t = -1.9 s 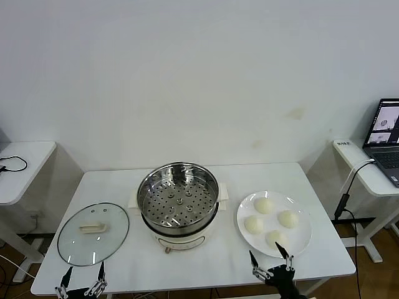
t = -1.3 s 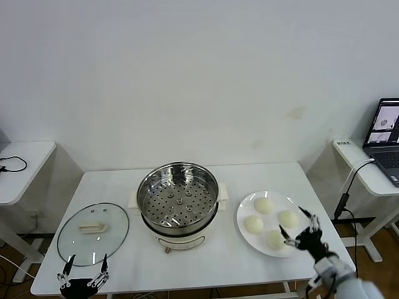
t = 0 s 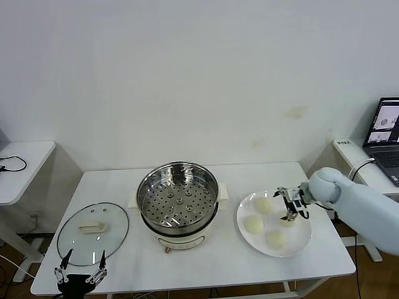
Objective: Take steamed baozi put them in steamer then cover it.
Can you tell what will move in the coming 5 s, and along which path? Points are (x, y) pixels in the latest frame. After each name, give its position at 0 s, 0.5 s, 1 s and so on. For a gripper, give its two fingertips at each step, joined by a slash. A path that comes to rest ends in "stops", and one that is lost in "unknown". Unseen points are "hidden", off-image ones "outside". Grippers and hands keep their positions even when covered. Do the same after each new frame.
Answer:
white steamed baozi: (264, 205) (264, 205) (264, 205) (263, 204) (260, 186) (240, 172) (198, 170) (179, 173) (177, 178) (175, 181) (175, 181)
robot's left gripper: (72, 250)/(104, 251) (69, 250)/(100, 251) (68, 249)/(99, 250) (68, 249)/(99, 250) (72, 248)/(103, 250) (70, 246)/(101, 248) (69, 243)/(101, 244) (67, 240)/(99, 241) (67, 239)/(99, 240) (67, 238)/(100, 239) (68, 234)/(101, 236)
robot's right gripper: (274, 198)/(280, 219) (267, 197)/(273, 217) (263, 196)/(268, 213) (266, 199)/(269, 212) (264, 182)/(269, 196) (239, 148)/(244, 164) (187, 157)/(196, 171) (168, 172)/(182, 182) (169, 176)/(185, 184) (169, 166)/(189, 177) (201, 155)/(217, 174)

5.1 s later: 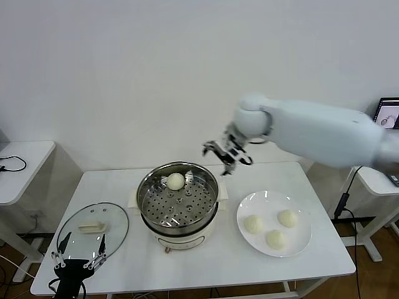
white steamed baozi: (253, 224) (253, 224) (253, 224) (253, 224) (253, 224) (251, 222) (257, 209) (241, 180) (196, 175) (165, 190) (157, 197)
robot's left gripper: (69, 234)/(102, 236) (70, 231)/(102, 233) (67, 232)/(100, 234) (66, 232)/(98, 234) (64, 232)/(97, 234) (64, 232)/(97, 233) (64, 230)/(97, 231) (65, 226)/(98, 229) (61, 222)/(94, 225) (55, 220)/(89, 222) (56, 219)/(90, 221)
robot's right gripper: (214, 157)/(229, 178) (257, 184)/(268, 206) (257, 203)/(266, 226) (254, 213)/(261, 235) (253, 212)/(260, 233) (253, 215)/(257, 229) (258, 200)/(263, 215) (242, 165)/(246, 182) (192, 168)/(196, 185) (165, 184)/(167, 201) (159, 187)/(161, 204)

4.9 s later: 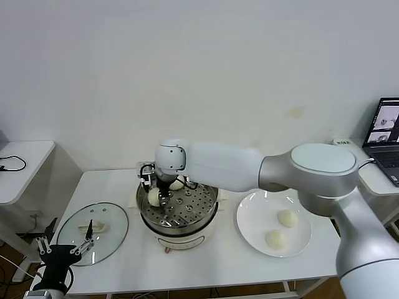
white steamed baozi: (276, 239) (276, 239) (276, 239) (276, 239) (276, 239) (276, 239) (276, 238) (276, 237) (275, 223) (262, 191) (224, 176)
robot's left gripper: (56, 219)/(90, 221) (55, 219)/(89, 221) (57, 218)/(91, 220) (62, 221)/(95, 223) (63, 225)/(96, 227) (60, 226)/(93, 228) (58, 225)/(92, 227) (58, 226)/(91, 227) (59, 224)/(92, 225) (59, 220)/(93, 222) (56, 221)/(90, 222)
robot's right gripper: (160, 188)/(162, 204) (159, 181)/(162, 203) (198, 170)/(206, 192) (256, 185)/(267, 208) (278, 213)/(289, 236) (279, 227)/(288, 250) (275, 229)/(283, 250) (274, 232)/(280, 247) (275, 215)/(280, 230) (262, 182)/(267, 197) (221, 164)/(228, 180)

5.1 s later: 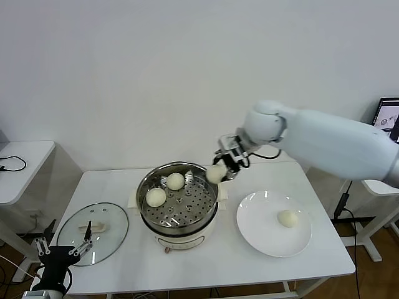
white steamed baozi: (216, 174) (196, 190) (177, 206) (172, 212) stops
white steamed baozi: (287, 219) (287, 219) (287, 219) (287, 219) (287, 219) (287, 219) (287, 219) (287, 219) (287, 219) (287, 219) (285, 210)
robot's right gripper: (211, 167)/(218, 182) (176, 187)/(188, 199) (166, 203)/(181, 212) (165, 209)/(181, 217) (164, 199)/(186, 211) (199, 173)/(217, 192) (259, 179)/(270, 202) (288, 197)/(296, 220) (295, 207)/(301, 229) (289, 208)/(294, 228) (288, 211)/(292, 228)

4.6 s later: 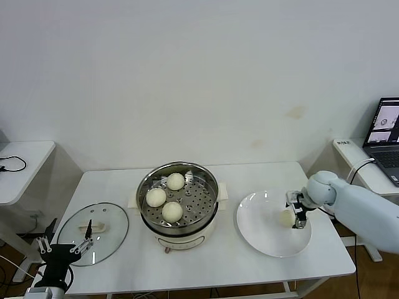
white steamed baozi: (287, 219) (285, 208) (282, 197) (250, 182) (209, 174) (197, 178) (193, 184) (190, 191) stops
robot's left gripper: (56, 219)/(89, 221) (55, 220)/(89, 221) (55, 218)/(89, 219) (56, 216)/(90, 218) (54, 217)/(88, 218) (54, 217)/(87, 219) (53, 218)/(87, 219) (53, 218)/(87, 219) (54, 217)/(87, 218) (51, 218)/(85, 219) (45, 213)/(78, 218)
robot's right gripper: (289, 208)/(293, 228) (289, 211)/(292, 227) (285, 193)/(288, 208) (251, 160)/(254, 177) (207, 163)/(209, 180) (194, 176)/(194, 193) (191, 183)/(191, 200) (193, 178)/(194, 200) (201, 165)/(200, 188) (221, 149)/(208, 170) (281, 153)/(258, 165)

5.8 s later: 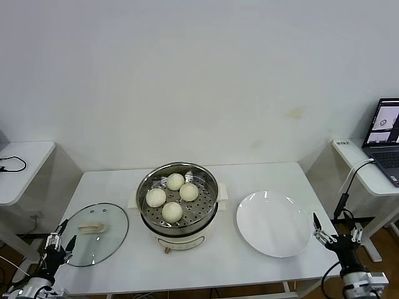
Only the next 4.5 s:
glass lid with cream handle: (93, 234) (93, 234) (93, 234) (91, 233) (88, 232) (84, 230) (71, 216) (94, 196) (135, 187) (160, 189)
robot's left gripper: (67, 220)/(76, 236) (78, 218)/(83, 234) (85, 209)/(88, 225) (86, 205)/(90, 221) (88, 209)/(90, 217) (83, 209)/(83, 210) (63, 195)/(64, 196) (84, 171)/(85, 173) (128, 163)/(129, 164) (158, 161)/(159, 163)
robot's right gripper: (347, 215)/(319, 215) (351, 228)/(323, 226) (354, 235)/(325, 232) (353, 239)/(324, 236) (352, 240)/(323, 236) (347, 238)/(319, 236) (336, 235)/(309, 235) (326, 234)/(299, 236) (319, 238)/(292, 241) (316, 242)/(290, 245)

